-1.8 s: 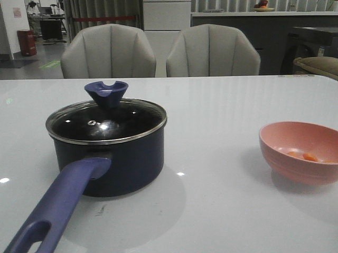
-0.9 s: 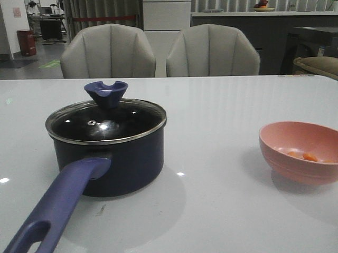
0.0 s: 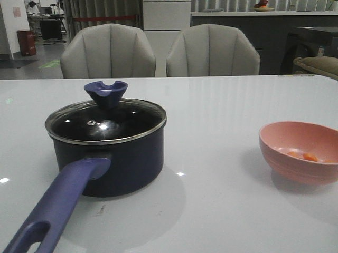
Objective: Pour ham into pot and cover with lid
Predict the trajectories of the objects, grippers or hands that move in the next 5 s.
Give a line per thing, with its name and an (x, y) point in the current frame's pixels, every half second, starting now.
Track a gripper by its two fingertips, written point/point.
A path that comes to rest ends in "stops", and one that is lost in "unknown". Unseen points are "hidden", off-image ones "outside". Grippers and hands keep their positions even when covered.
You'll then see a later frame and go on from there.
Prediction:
glass lid with blue knob: (106, 116) (106, 116) (106, 116) (106, 116) (106, 116) (106, 116) (106, 116) (83, 105) (47, 89) (14, 98) (2, 143)
left gripper: outside outside outside outside outside outside (81, 96)/(140, 99) (60, 87)/(109, 88) (23, 72)/(69, 70) (0, 62)/(45, 59) outside

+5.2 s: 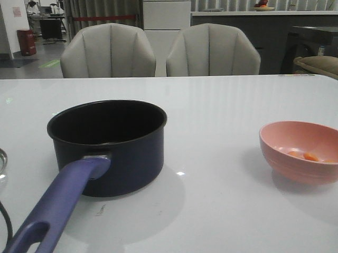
glass lid with blue knob: (3, 161) (4, 168) stops
pink bowl: (304, 153) (304, 153) (304, 153) (304, 153) (304, 153) (304, 153) (304, 153) (304, 153) (304, 153) (300, 149) (278, 98)
orange ham slices: (309, 158) (309, 158) (309, 158) (309, 158) (309, 158) (309, 158) (309, 158) (309, 158) (309, 158) (305, 155) (275, 105)
right gripper: outside outside outside outside outside outside outside outside (336, 121)/(337, 124) (328, 148)/(337, 153) (302, 97)/(314, 103)

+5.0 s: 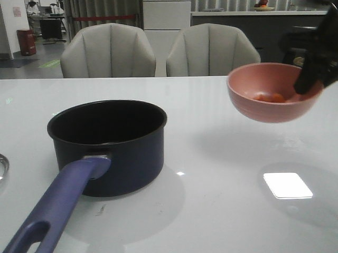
pink bowl: (275, 92) (159, 61) (127, 54) (114, 52) (102, 50) (102, 78) (107, 53) (161, 51) (215, 50) (280, 87) (277, 143)
orange ham slices: (271, 99) (155, 76) (126, 81) (118, 91) (109, 101) hidden hidden hidden hidden hidden hidden
right gripper: (299, 91)/(312, 97) (188, 59)/(200, 65) (153, 58)/(166, 64) (136, 65)/(149, 69) (119, 71)/(132, 75) (127, 107)/(138, 104) (122, 78)/(134, 81) (178, 62)/(190, 68) (235, 47)/(247, 54) (298, 88)/(311, 95) (292, 132)/(305, 140)

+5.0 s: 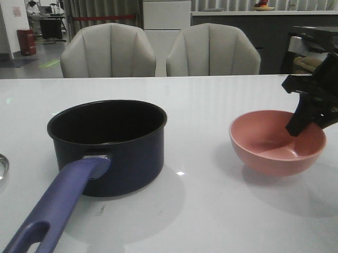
right gripper: (292, 132)/(305, 140) (300, 93)/(315, 100) (309, 55)/(324, 59) outside outside outside outside outside outside outside outside

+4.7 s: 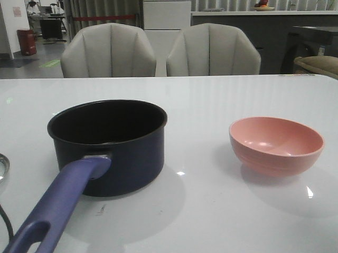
glass lid with blue knob: (4, 168) (4, 160) (5, 152) (19, 100) (73, 84) (99, 106) (100, 110) (108, 116) stops
left gripper: outside outside outside outside (46, 72)/(94, 74) (77, 93)/(122, 97) (79, 98)/(123, 102) (87, 103)/(130, 108) (88, 102)/(134, 108) (77, 58)/(124, 67) (17, 35)/(69, 43)

